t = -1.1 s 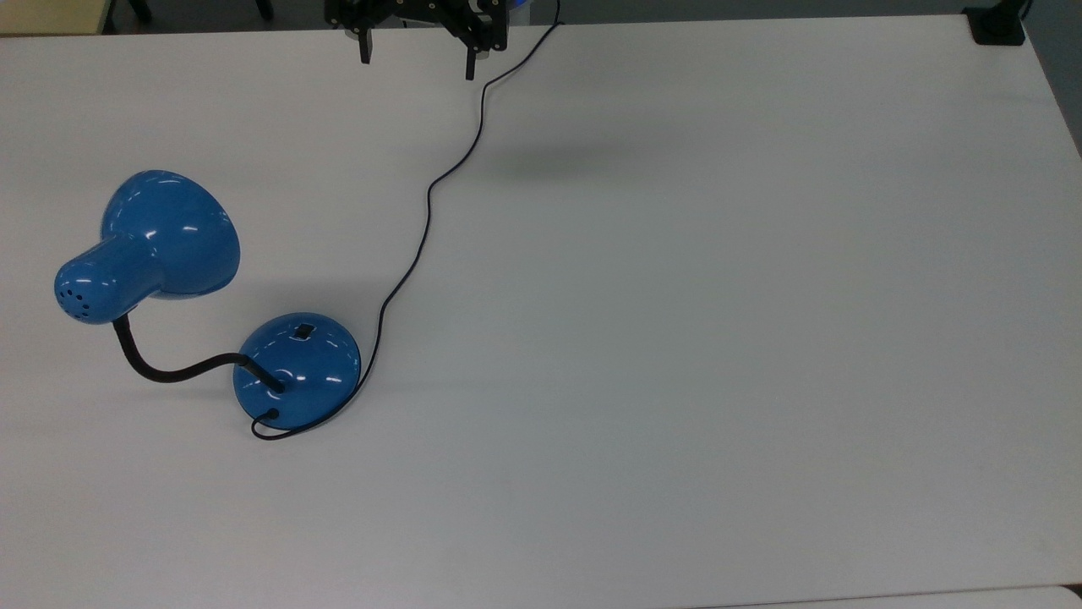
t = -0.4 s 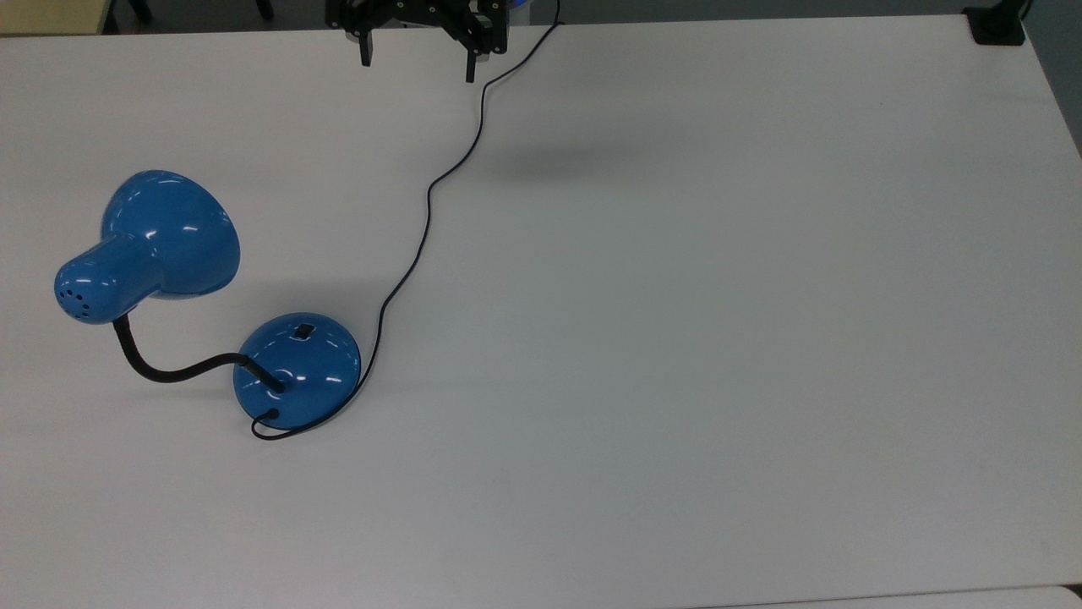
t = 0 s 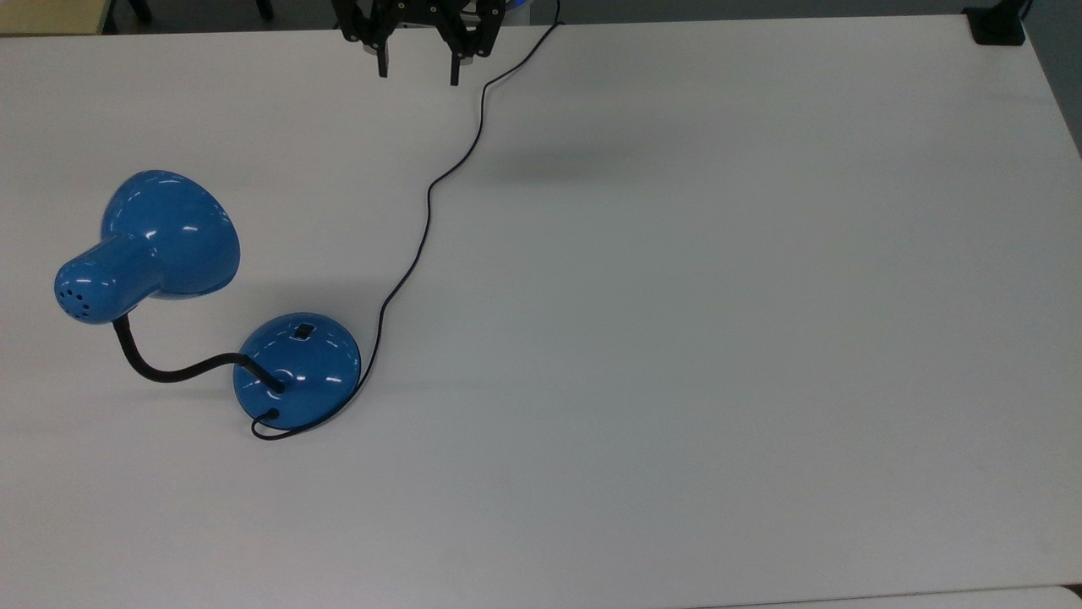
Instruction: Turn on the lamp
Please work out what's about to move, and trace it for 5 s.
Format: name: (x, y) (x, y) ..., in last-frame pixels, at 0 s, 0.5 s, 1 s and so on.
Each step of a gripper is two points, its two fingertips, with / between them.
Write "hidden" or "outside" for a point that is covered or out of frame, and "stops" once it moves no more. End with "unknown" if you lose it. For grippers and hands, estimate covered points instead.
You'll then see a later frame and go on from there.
gripper: (384, 69)/(449, 75) (416, 76)/(417, 76) (424, 115)/(425, 115) (407, 229)/(408, 229) (339, 298)/(339, 299) (312, 319)/(312, 320) (293, 325)/(294, 326) (297, 333)/(297, 334) (292, 339)/(292, 339) (296, 327)/(297, 328) (405, 228)/(407, 229)

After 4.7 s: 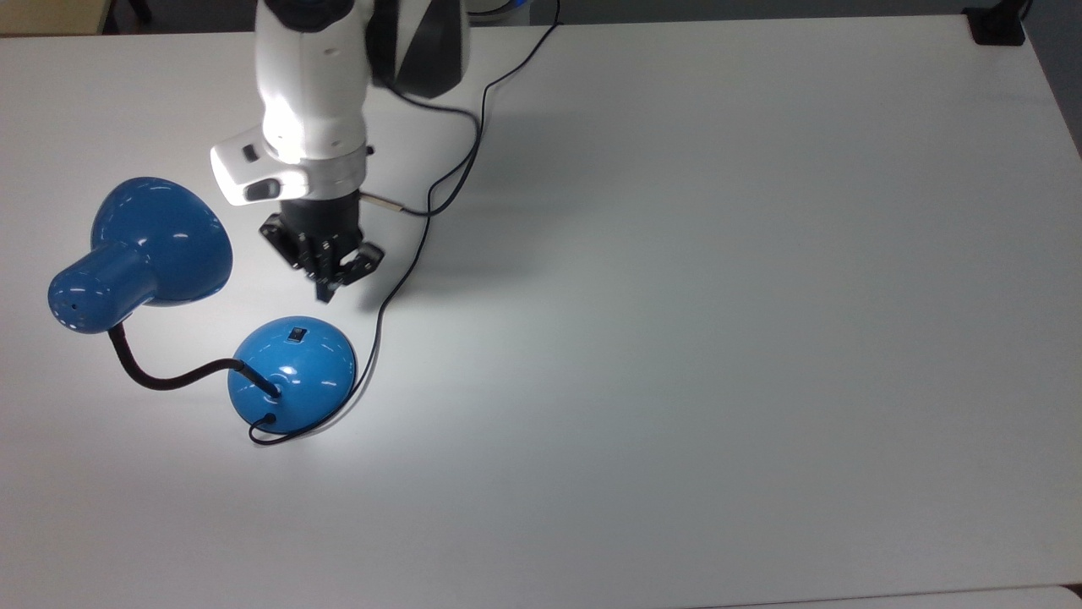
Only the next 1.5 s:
gripper: (327, 296)/(328, 296) (430, 193)/(435, 194) (448, 103)/(471, 106) (378, 57)/(468, 70)

